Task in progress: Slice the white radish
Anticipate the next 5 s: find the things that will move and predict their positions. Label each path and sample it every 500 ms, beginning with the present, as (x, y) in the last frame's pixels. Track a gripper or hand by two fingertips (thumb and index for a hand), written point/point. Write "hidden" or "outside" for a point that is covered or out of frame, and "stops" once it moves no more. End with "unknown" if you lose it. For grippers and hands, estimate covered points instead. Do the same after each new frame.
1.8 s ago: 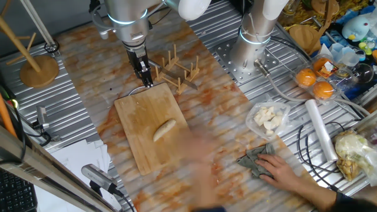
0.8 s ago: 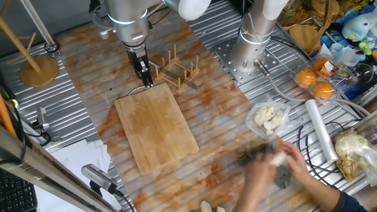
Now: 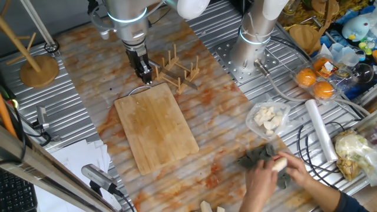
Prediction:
peeled white radish: (276, 167) (267, 169) (250, 163) (214, 148) (164, 129) (152, 126) stops
hand on the left: (276, 171)/(272, 160) (267, 173)/(262, 162) (250, 169)/(245, 157) (216, 156)/(208, 146) (171, 138)/(163, 130) (161, 135)/(154, 130) (234, 165)/(226, 160) (292, 187)/(281, 181) outside outside outside
hand on the right: (286, 170)/(273, 158) (279, 167)/(273, 156) (273, 167)/(269, 160) (269, 167)/(265, 163) (268, 166)/(265, 163) (266, 169)/(264, 163) (267, 168)/(264, 162) stops
gripper: (147, 85)/(138, 73) (144, 81)/(142, 78) (143, 79)/(143, 79) (143, 79)/(143, 79) (143, 80)/(143, 80) (143, 80)/(143, 80) (143, 80)/(143, 80) (143, 80)/(143, 80) (143, 79)/(143, 79) (144, 79)/(144, 79) (151, 76)/(150, 76)

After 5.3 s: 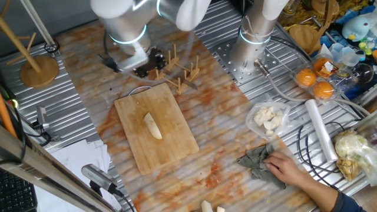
gripper: (157, 72)/(150, 76) (165, 60)/(155, 71) (169, 59)/(161, 70) (171, 59)/(162, 69) (167, 56)/(158, 66) (161, 55)/(152, 66) (162, 55)/(152, 65) (168, 61)/(158, 71) (167, 63)/(157, 73) (166, 64)/(157, 74) (173, 66)/(164, 76)

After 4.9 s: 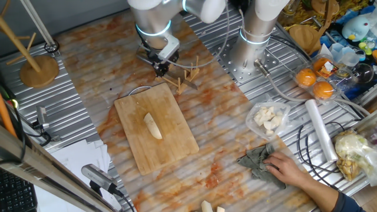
steel kitchen knife: (167, 72) (167, 72) (167, 72) (167, 72) (167, 72) (167, 72) (167, 72) (167, 72) (167, 71) (168, 66) (168, 60)
gripper: (173, 65)/(164, 76) (174, 67)/(165, 77) (175, 70)/(166, 80) (175, 72)/(166, 82) (175, 74)/(166, 84) (175, 74)/(167, 84) (176, 75)/(167, 85) (174, 78)/(170, 82) (173, 78)/(172, 80) (172, 75)/(172, 75) (175, 66)/(175, 66)

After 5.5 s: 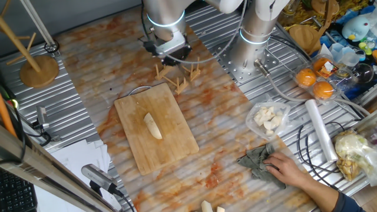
steel kitchen knife: (168, 54) (173, 65) (172, 81) (167, 99) (159, 114) (160, 119) (160, 124) (160, 126) stops
gripper: (177, 66)/(177, 66) (175, 75)/(175, 75) (170, 90)/(170, 90) (164, 107)/(163, 107) (155, 123)/(155, 123) (157, 127)/(157, 127) (156, 132)/(156, 131) (157, 132)/(156, 132) (156, 134)/(156, 133) stops

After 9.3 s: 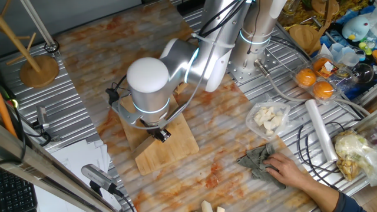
steel kitchen knife: (161, 130) (161, 128) (159, 123) (161, 117) (165, 111) (164, 114) (162, 117) (163, 116) (163, 117) (163, 119) (161, 121)
gripper: (157, 137)/(157, 137) (157, 137)/(156, 136) (154, 131)/(154, 130) (158, 120)/(158, 119) (161, 119)/(161, 119) (160, 122)/(160, 122) (158, 126)/(158, 126) (162, 120)/(162, 120) (163, 122)/(163, 122) (161, 125)/(161, 125) (155, 129)/(155, 129)

